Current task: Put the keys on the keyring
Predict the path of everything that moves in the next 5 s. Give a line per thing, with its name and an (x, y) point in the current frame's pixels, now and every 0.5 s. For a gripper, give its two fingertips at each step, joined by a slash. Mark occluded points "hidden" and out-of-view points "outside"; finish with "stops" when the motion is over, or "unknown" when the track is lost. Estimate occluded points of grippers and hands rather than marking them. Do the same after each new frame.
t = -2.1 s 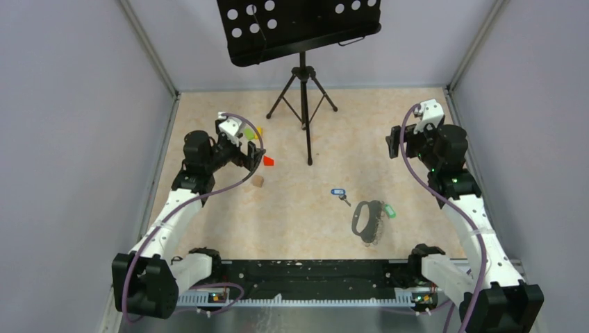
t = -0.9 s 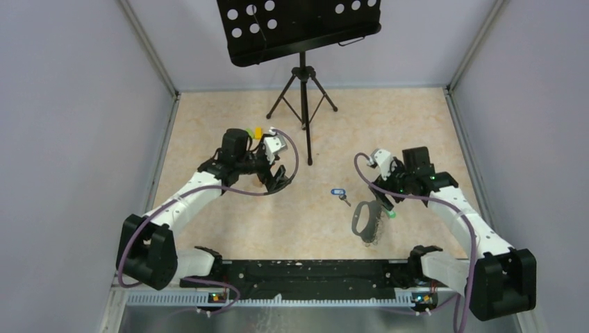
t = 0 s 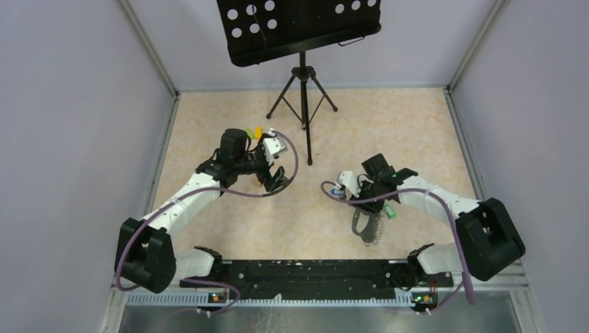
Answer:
metal keyring plate: (367, 222) (365, 217) (362, 199) (364, 190) (364, 189) (364, 189) (363, 189) (362, 188) (362, 181) (351, 183) (339, 186)
key with green tag: (388, 211) (387, 208) (384, 193) (384, 187) (385, 187) (385, 187) (385, 188) (385, 188) hidden hidden hidden
robot's left gripper: (280, 159)/(289, 180) (279, 158)/(289, 179) (279, 158)/(289, 179) (279, 158)/(289, 179) (279, 158)/(289, 179) (279, 158)/(289, 180) (280, 159)/(289, 180) (280, 159)/(290, 180) (285, 158)/(294, 179) (315, 157)/(317, 170) (332, 167)/(331, 177)
robot's right gripper: (364, 213)/(367, 202) (361, 203)/(363, 193) (361, 180)/(364, 172) (367, 177)/(373, 168) (375, 174)/(381, 169) (380, 180)/(386, 177) (378, 186)/(383, 183) (380, 186)/(380, 185) (375, 175)/(375, 174) (363, 168)/(364, 168) (341, 173)/(341, 172)

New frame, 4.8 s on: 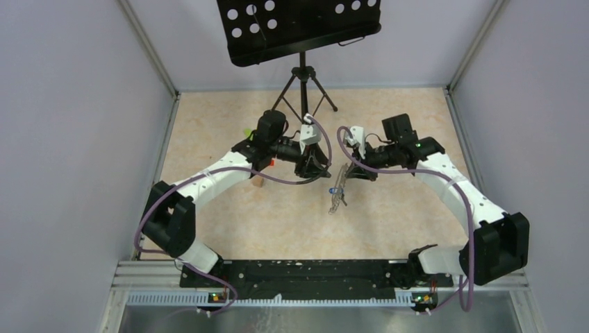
metal keyring plate: (340, 187) (336, 185) (332, 187) (332, 189) (331, 189) (331, 191) (322, 196) (328, 211) (333, 219) stops
key with green tag: hidden hidden hidden hidden hidden (334, 176) hidden (344, 235) (355, 237) stops
robot's left gripper: (331, 165)/(330, 174) (332, 171)/(331, 181) (331, 179)/(330, 183) (332, 178)/(332, 182) (333, 178)/(333, 178) (332, 177)/(332, 177) (328, 179)/(328, 179) (326, 182)/(326, 182) (314, 186)/(313, 194) (285, 181)/(288, 198) (255, 164)/(266, 180)
robot's right gripper: (345, 175)/(345, 175) (335, 174)/(335, 174) (334, 178)/(334, 177) (333, 178)/(333, 177) (333, 178)/(333, 178) (333, 178)/(333, 176) (336, 178)/(336, 170) (336, 178)/(336, 172) (344, 190)/(345, 180) (343, 219)/(342, 207) (316, 226)/(315, 217)

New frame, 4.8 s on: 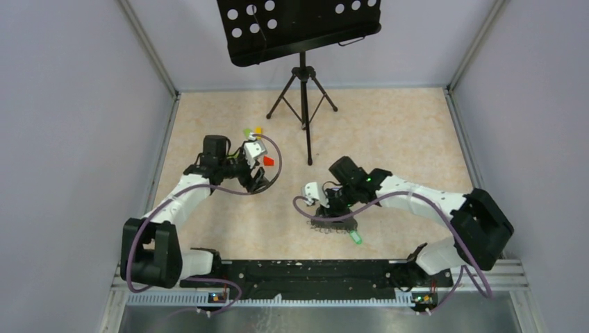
metal keyring plate: (333, 219) (333, 219) (333, 219) (333, 218) (332, 217) (329, 215) (316, 203) (305, 193) stops
key with green tag: (355, 236) (355, 236) (355, 236) (354, 236) (353, 236) (349, 235) (333, 226) (311, 212) stops
robot's left gripper: (261, 166)/(269, 182) (253, 162)/(265, 177) (252, 159)/(265, 175) (253, 159)/(265, 176) (255, 160)/(267, 177) (260, 161)/(269, 179) (291, 176)/(291, 191) (307, 176)/(305, 184) (309, 176)/(308, 180) stops
robot's right gripper: (325, 223)/(324, 213) (310, 225)/(308, 218) (308, 228)/(306, 221) (309, 224)/(308, 219) (309, 220)/(309, 218) (306, 210)/(306, 210) (310, 189)/(310, 189) (308, 183)/(308, 183) (307, 178)/(307, 177) (309, 176)/(309, 176) (310, 176)/(310, 174)

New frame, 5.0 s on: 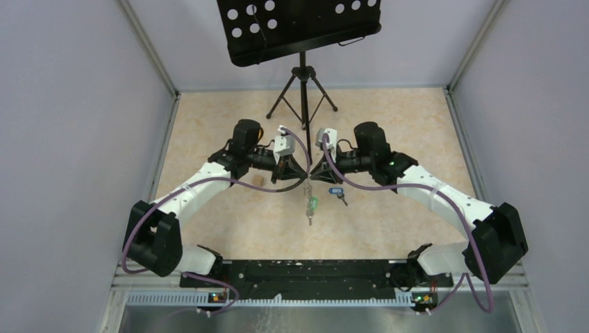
robot's left gripper: (308, 176)/(308, 176) (309, 178)/(309, 178) (304, 171)/(304, 175) (302, 164)/(301, 174) (303, 170)/(302, 176) (305, 172)/(304, 177) (305, 174)/(305, 174) (309, 168)/(309, 168) (307, 177)/(307, 177) stops

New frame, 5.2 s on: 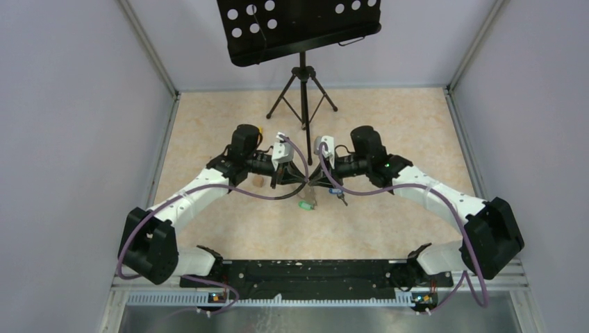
key with green tag: (306, 206) (305, 206) (308, 208) (310, 211) (309, 212) (312, 219) (311, 212) (308, 218) (313, 216) (322, 207) (322, 208)
robot's left gripper: (308, 181)/(308, 181) (308, 181)/(308, 181) (305, 177)/(303, 192) (307, 183)/(306, 188) (308, 181)/(308, 183) (308, 182)/(308, 182) (308, 178)/(308, 178) (308, 184)/(308, 184) (308, 185)/(308, 187) (308, 182)/(306, 195) (312, 182)/(310, 192)
robot's right gripper: (308, 184)/(308, 180) (307, 182)/(307, 182) (313, 186)/(313, 185) (311, 186)/(311, 185) (307, 181)/(307, 181) (308, 180)/(308, 180) (310, 180)/(310, 175) (309, 185)/(309, 180) (311, 186)/(311, 185) (322, 187)/(322, 186) (320, 191)/(320, 190)

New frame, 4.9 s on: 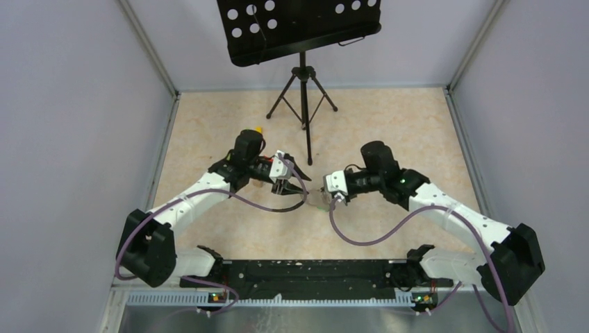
metal keyring plate: (318, 199) (314, 196) (314, 196) (319, 193) (320, 190) (310, 189) (315, 181) (315, 181) (316, 181) (316, 184) (315, 189)
key with green tag: (323, 208) (318, 210) (323, 215) (334, 209) (330, 209) (311, 206) (320, 205) (316, 204) (316, 202) (316, 202) (314, 206)
robot's left gripper: (312, 182)/(309, 192) (313, 182)/(312, 187) (305, 181)/(305, 186) (305, 172)/(305, 181) (310, 168)/(309, 179) (305, 159)/(305, 176) (307, 170)/(307, 174) (311, 174)/(310, 179) stops
robot's right gripper: (321, 190)/(321, 189) (315, 184)/(315, 183) (309, 180)/(309, 180) (308, 181)/(308, 180) (308, 177)/(308, 177) (312, 169)/(312, 169) (313, 168)/(313, 167) (313, 167)/(313, 167) (313, 166)/(313, 166) (314, 171)/(314, 171) (315, 173)/(315, 173)

